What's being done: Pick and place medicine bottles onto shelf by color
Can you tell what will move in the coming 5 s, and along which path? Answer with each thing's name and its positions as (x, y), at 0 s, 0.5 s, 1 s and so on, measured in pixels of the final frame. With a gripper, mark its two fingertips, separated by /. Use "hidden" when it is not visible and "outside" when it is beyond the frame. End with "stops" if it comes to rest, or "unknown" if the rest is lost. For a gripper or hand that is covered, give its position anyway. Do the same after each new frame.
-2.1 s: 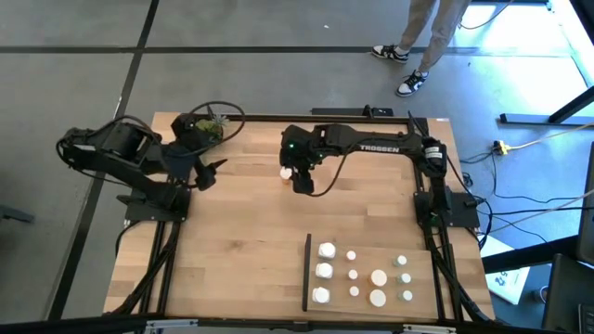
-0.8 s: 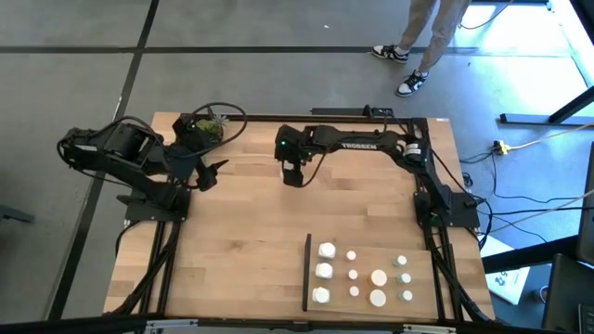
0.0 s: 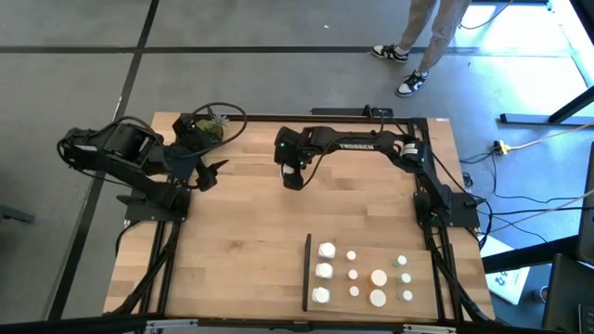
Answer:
amber bottle with white cap: (286, 175) (286, 175) (286, 175) hidden hidden hidden hidden (378, 239) (381, 247) (380, 252) (377, 256)
robot's left gripper: (217, 136)/(228, 160) (217, 136)/(228, 160) (217, 136)/(228, 160) (217, 136)/(228, 160) (217, 137)/(228, 160) (217, 137)/(228, 160) (224, 142)/(233, 166) (245, 156)/(247, 183) (251, 160)/(252, 188) (259, 174)/(253, 202) (259, 174)/(254, 202)
robot's right gripper: (285, 181)/(287, 166) (285, 182)/(287, 168) (285, 178)/(286, 168) (288, 179)/(289, 169) (297, 180)/(298, 168) (324, 200)/(326, 186) (353, 219)/(358, 206) (366, 243)/(375, 232) (374, 256)/(384, 248) (371, 258)/(380, 250) (371, 261)/(380, 253)

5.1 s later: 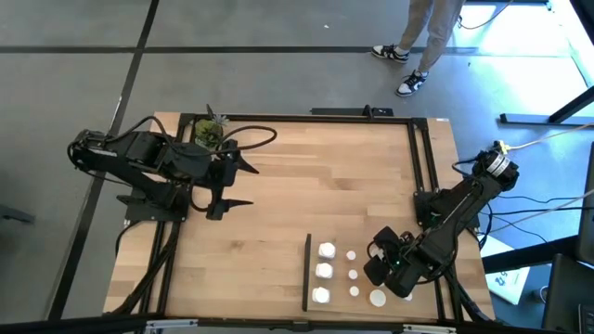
robot's left gripper: (259, 174)/(254, 202) (259, 174)/(253, 202) (259, 174)/(253, 202) (248, 163)/(246, 191) (233, 153)/(231, 181) (227, 153)/(224, 180) (226, 153)/(224, 178) (218, 143)/(220, 159) (179, 133)/(180, 136) (158, 130)/(158, 130) (155, 139)/(155, 139)
robot's right gripper: (371, 261)/(380, 253) (369, 262)/(381, 252) (372, 260)/(384, 250) (374, 237)/(384, 227) (385, 196)/(386, 195) (401, 169)/(401, 169) (402, 165)/(402, 164) (403, 161)/(403, 161) (407, 169)/(407, 169) (420, 187)/(420, 187) (424, 187)/(424, 187)

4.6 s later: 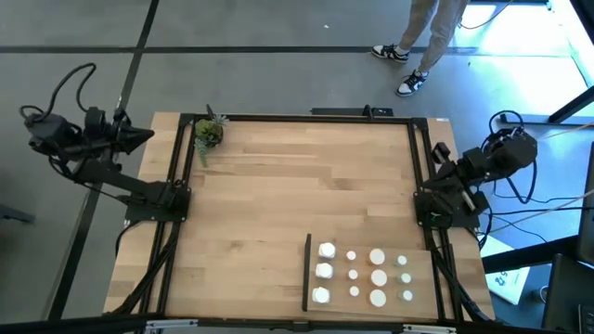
robot's left gripper: (157, 132)/(157, 133) (157, 141)/(157, 141) (170, 151)/(170, 151) (193, 172)/(193, 172) (212, 188)/(212, 188) (219, 207)/(219, 207) (229, 214)/(229, 214) stops
robot's right gripper: (421, 187)/(421, 187) (424, 187)/(424, 187) (408, 206)/(408, 206) (394, 219)/(394, 219) (389, 222)/(389, 222) stops

